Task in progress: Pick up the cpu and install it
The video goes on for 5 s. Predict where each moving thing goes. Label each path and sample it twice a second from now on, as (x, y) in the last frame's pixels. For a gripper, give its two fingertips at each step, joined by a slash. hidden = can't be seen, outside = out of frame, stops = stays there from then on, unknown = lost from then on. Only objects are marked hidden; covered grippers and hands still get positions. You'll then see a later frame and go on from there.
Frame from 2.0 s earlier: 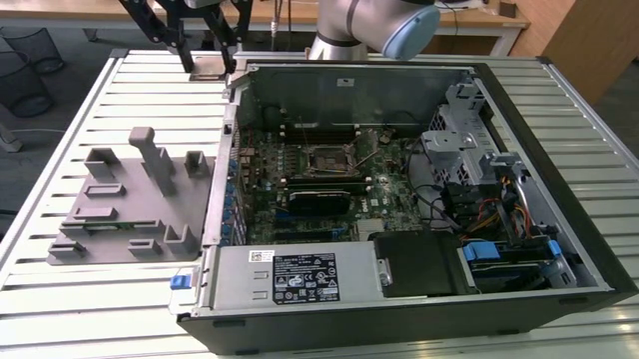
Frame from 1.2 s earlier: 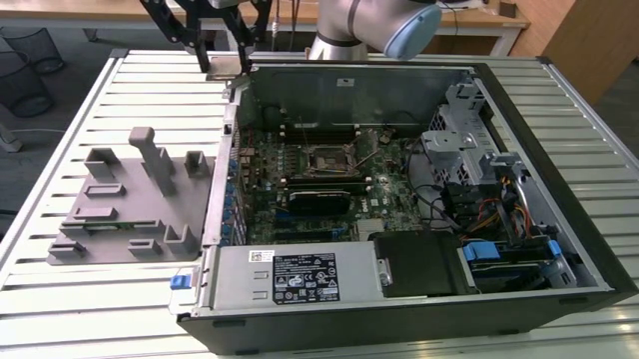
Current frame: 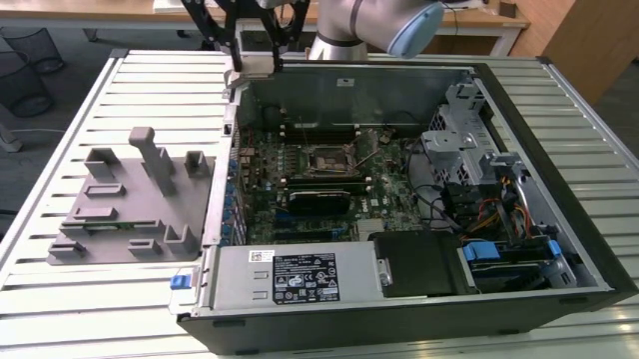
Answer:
square silver CPU chip: (257, 67) (275, 67) (292, 67) (306, 68) (317, 68) (323, 68) stops
gripper: (274, 78)/(241, 78) (291, 78)/(258, 78) (307, 78)/(275, 78) (321, 78)/(289, 78) (332, 78)/(300, 78) (338, 78)/(306, 78) (339, 78)/(307, 78) (340, 79)/(308, 78) stops

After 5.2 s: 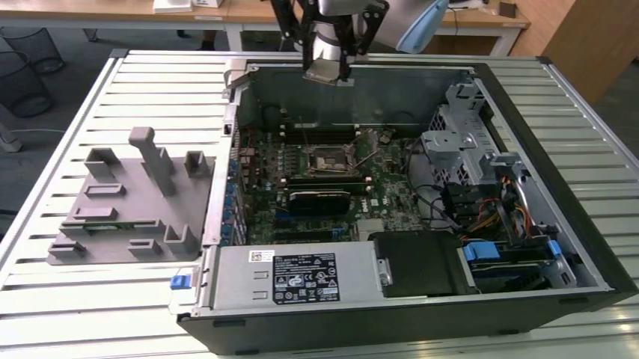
gripper: (340, 84)/(311, 77) (340, 86)/(312, 77) (340, 87)/(313, 77) (339, 89)/(313, 77) (338, 90)/(315, 77) (337, 91)/(316, 77) (337, 92)/(316, 77) (336, 93)/(317, 77) (335, 94)/(318, 78) stops

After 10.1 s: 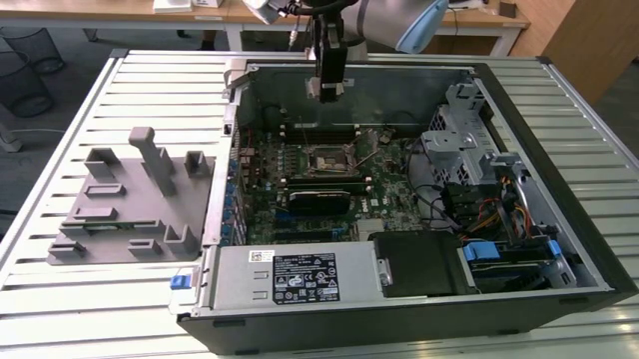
square silver CPU chip: (326, 88) (326, 89) (326, 93) (326, 96) (326, 100) (326, 102) (326, 106) (326, 108) stops
gripper: (327, 107)/(323, 88) (327, 108)/(323, 89) (327, 111)/(323, 92) (327, 115)/(322, 96) (328, 119)/(324, 100) (329, 121)/(324, 102) (329, 124)/(325, 105) (329, 127)/(324, 108) (329, 129)/(324, 110) stops

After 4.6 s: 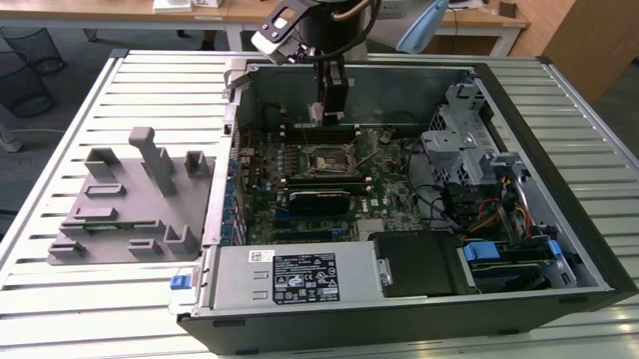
square silver CPU chip: (326, 112) (326, 114) (326, 117) (326, 121) (327, 123) (328, 126) (328, 128) stops
gripper: (328, 131)/(324, 112) (328, 133)/(324, 114) (328, 135)/(324, 117) (328, 139)/(324, 120) (330, 141)/(326, 122) (330, 143)/(326, 124) (330, 145)/(326, 127) stops

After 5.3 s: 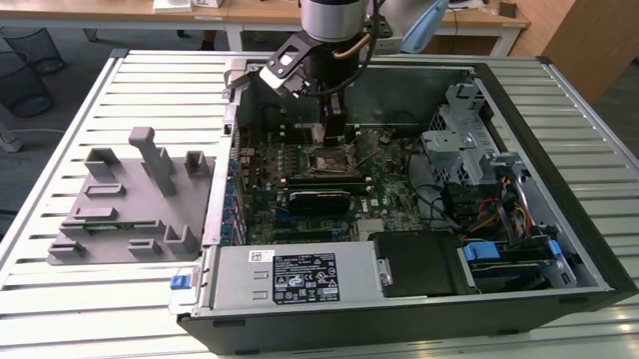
square silver CPU chip: (329, 133) (328, 134) (328, 135) (327, 137) (329, 139) (329, 142) (329, 142) (329, 143) stops
gripper: (329, 151)/(326, 132) (329, 152)/(326, 134) (329, 153)/(325, 135) (329, 155)/(325, 137) (329, 157)/(326, 139) (330, 160)/(326, 141) (330, 161)/(326, 142) stops

